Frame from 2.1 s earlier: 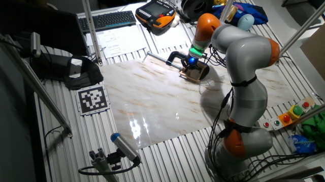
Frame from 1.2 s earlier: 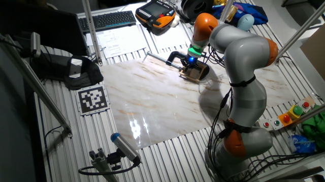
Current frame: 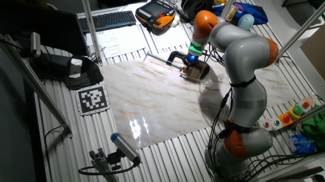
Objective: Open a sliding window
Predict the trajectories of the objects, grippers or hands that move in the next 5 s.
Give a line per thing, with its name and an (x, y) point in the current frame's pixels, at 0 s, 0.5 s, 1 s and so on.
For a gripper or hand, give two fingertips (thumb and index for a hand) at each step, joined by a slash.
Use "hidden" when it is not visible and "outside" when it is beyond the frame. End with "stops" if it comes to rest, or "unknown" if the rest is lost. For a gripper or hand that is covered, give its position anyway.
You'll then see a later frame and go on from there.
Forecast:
gripper: (187, 69)/(187, 69) (190, 70)/(190, 70) (194, 72)/(194, 72) stops

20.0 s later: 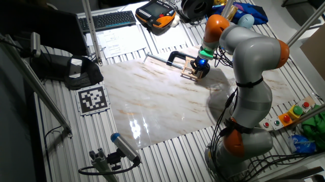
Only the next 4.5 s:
human hand: outside outside outside outside outside outside (112, 3)/(112, 6) (117, 5)/(117, 9) (123, 8)/(122, 13) (125, 10)/(125, 14)

